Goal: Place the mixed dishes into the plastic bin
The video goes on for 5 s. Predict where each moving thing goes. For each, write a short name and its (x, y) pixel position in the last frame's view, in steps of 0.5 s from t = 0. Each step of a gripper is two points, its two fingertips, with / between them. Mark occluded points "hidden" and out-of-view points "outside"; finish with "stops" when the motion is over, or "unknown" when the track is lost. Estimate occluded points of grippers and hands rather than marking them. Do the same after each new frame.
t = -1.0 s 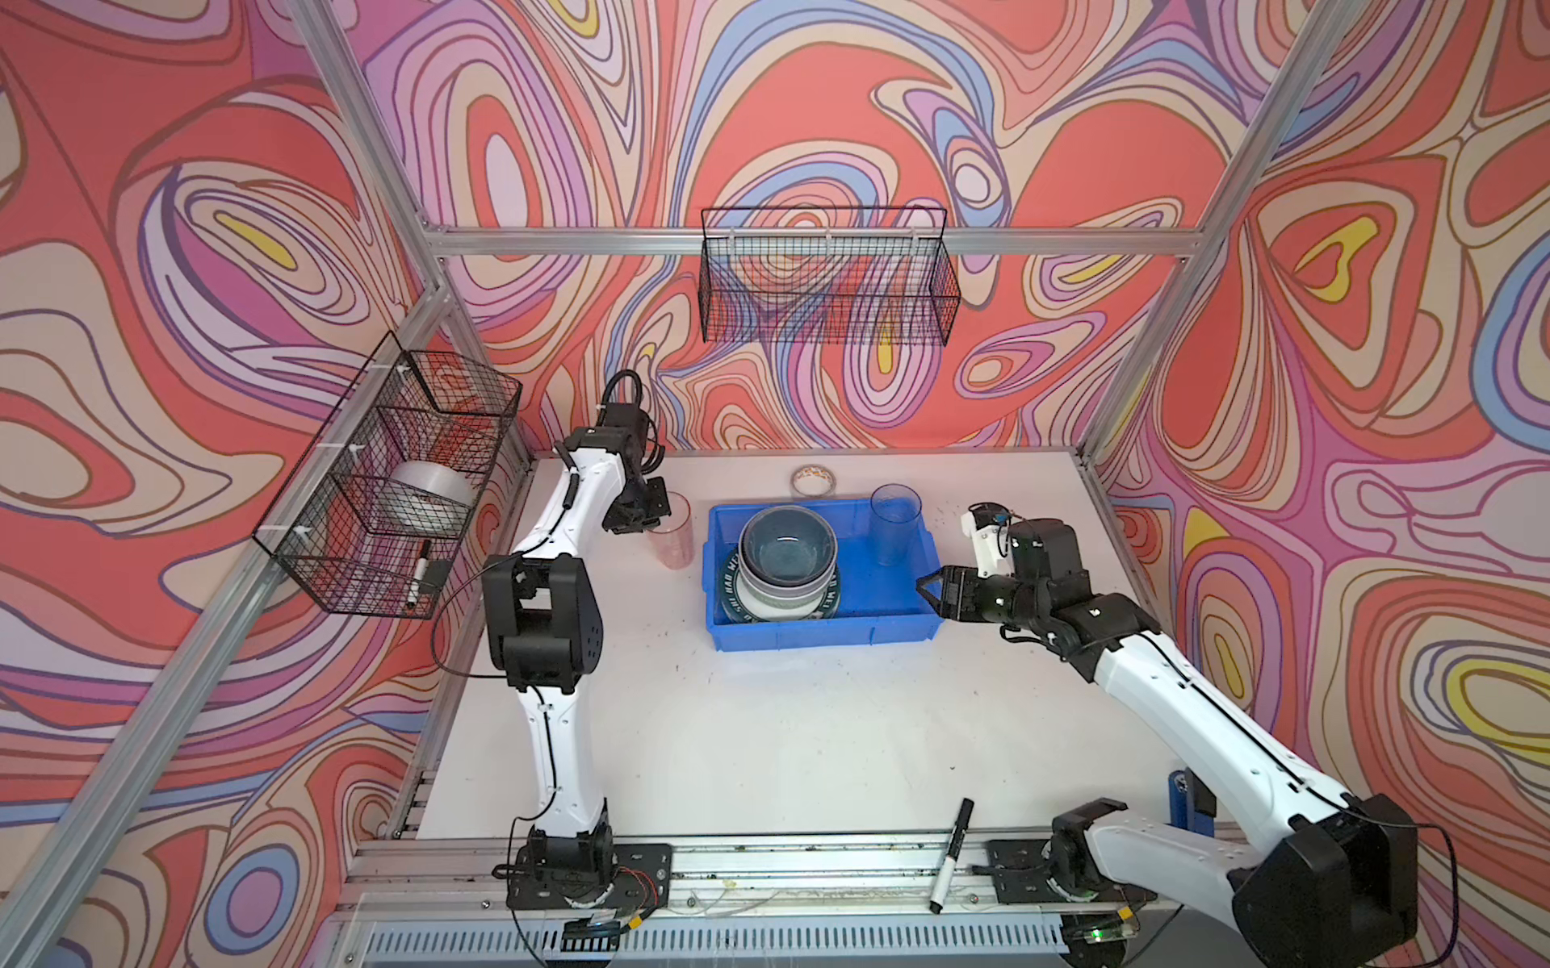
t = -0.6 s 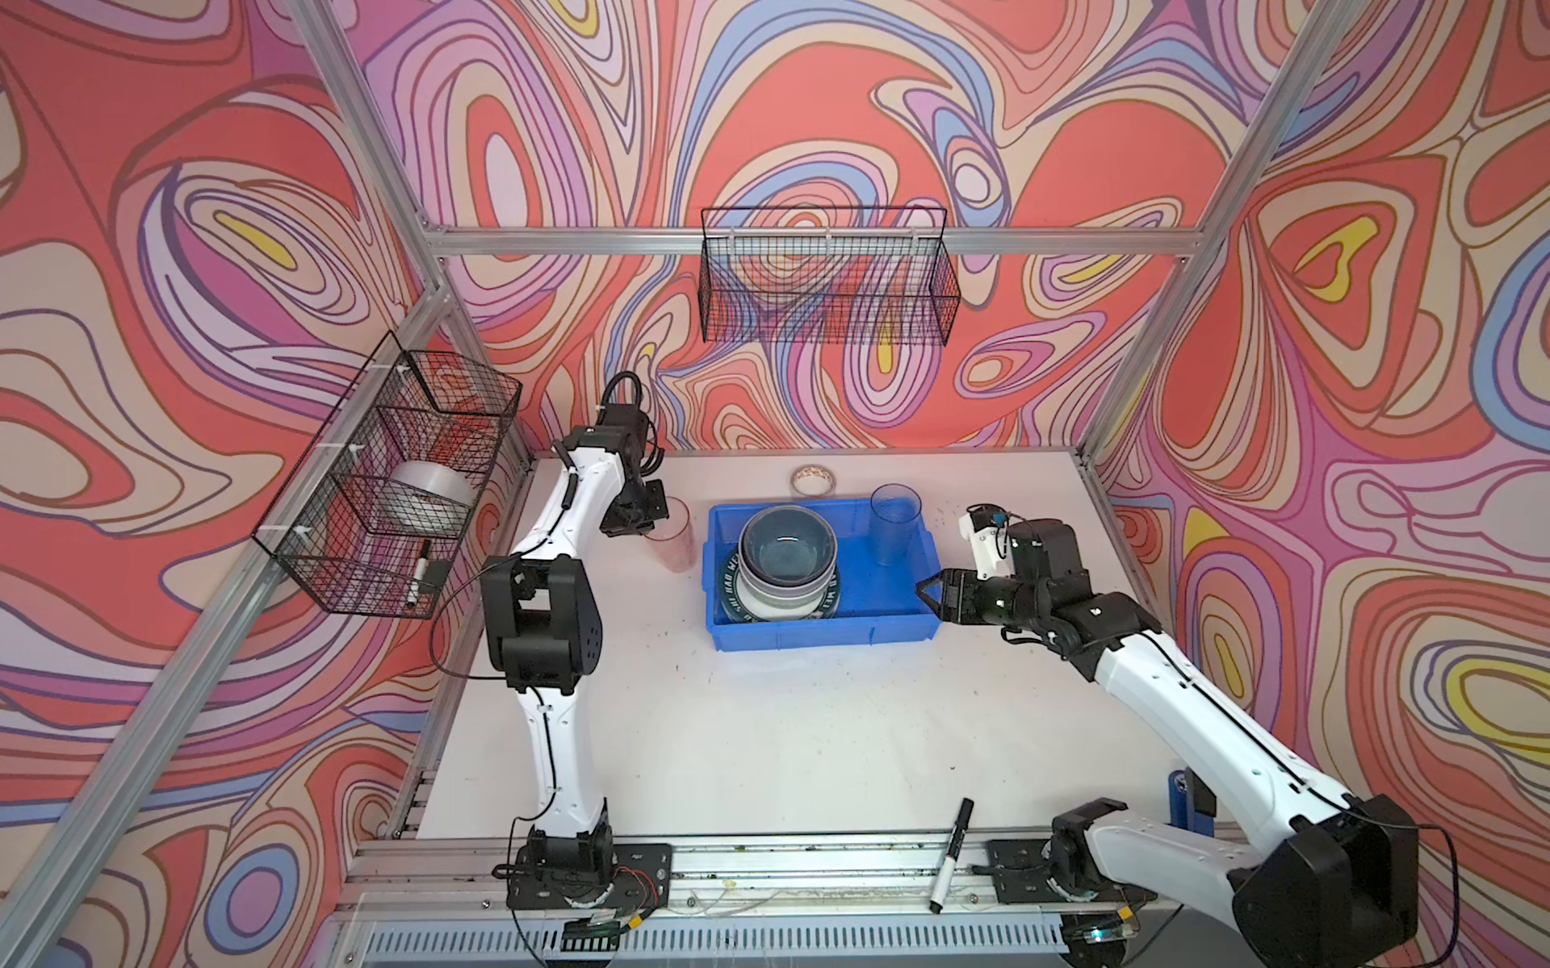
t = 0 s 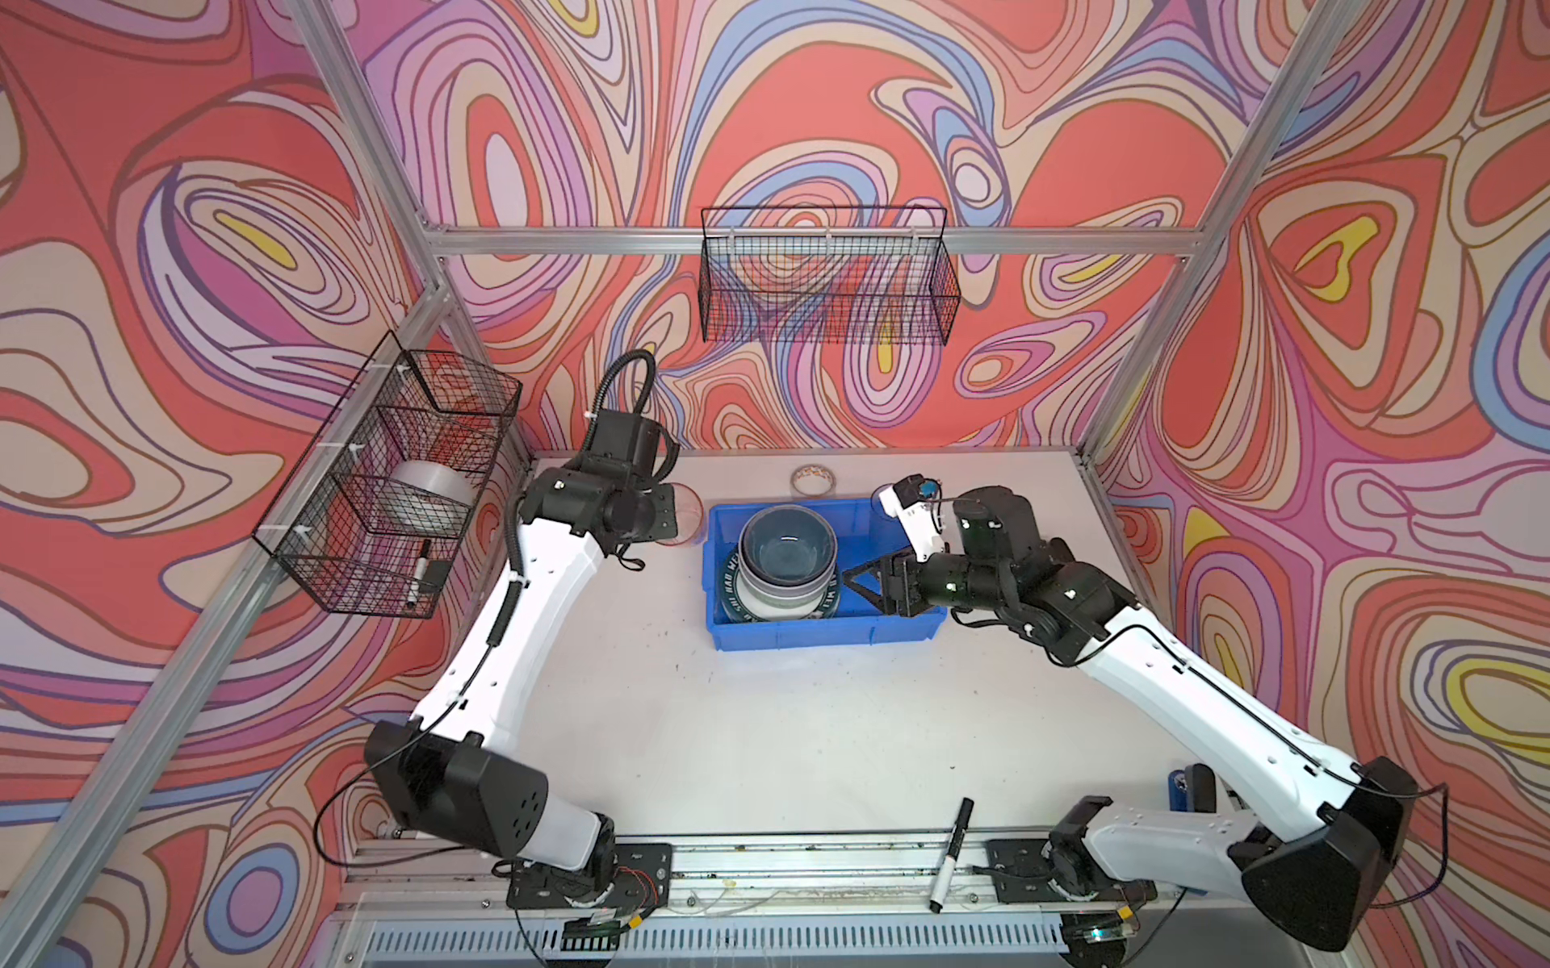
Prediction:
translucent pink cup: (673, 513) (728, 545) (759, 555) (774, 559) (784, 557) (791, 559) (811, 569) (879, 568) (906, 560) (911, 576) (912, 579)
robot's left gripper: (646, 518)/(648, 517) (698, 540)/(701, 540) (709, 540)/(712, 541) (717, 534)/(720, 535) (733, 539)/(739, 540) (763, 554)/(779, 556) (732, 589)/(757, 593) (706, 608)/(741, 610) (687, 616)/(730, 617) (668, 629)/(721, 631) (664, 634)/(717, 636)
robot's right gripper: (844, 578)/(868, 568) (780, 573)/(803, 563) (758, 559)/(784, 549) (754, 540)/(779, 532) (771, 536)/(782, 534) (787, 545)/(791, 544) (836, 557)/(840, 556) (914, 550)/(919, 548) (931, 552)/(935, 550) (934, 572)/(938, 570) (932, 582)/(936, 581)

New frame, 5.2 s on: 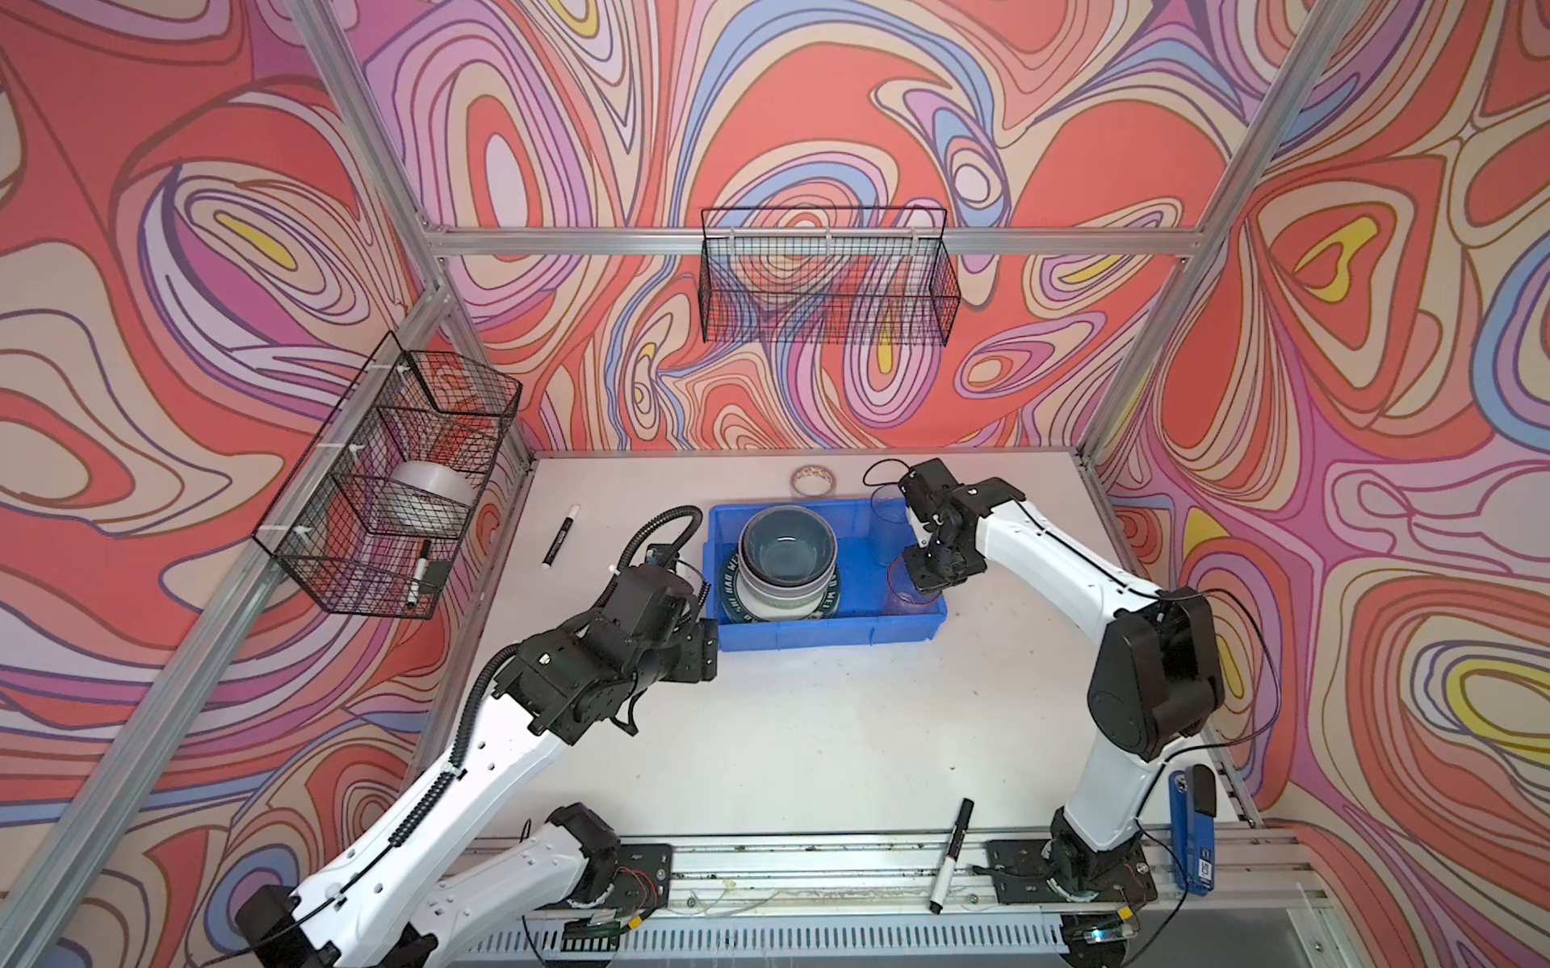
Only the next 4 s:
robot's left gripper: (662, 633)/(716, 636) (661, 633)/(715, 637) (659, 631)/(714, 634) (617, 599)/(678, 592) (604, 602)/(664, 597) (588, 607)/(647, 601) (594, 588)/(652, 586) stops
robot's right gripper: (932, 582)/(936, 581) (924, 585)/(939, 581) (924, 565)/(953, 557) (968, 527)/(1023, 525) (998, 544)/(1060, 556) (991, 561)/(1048, 576) stops

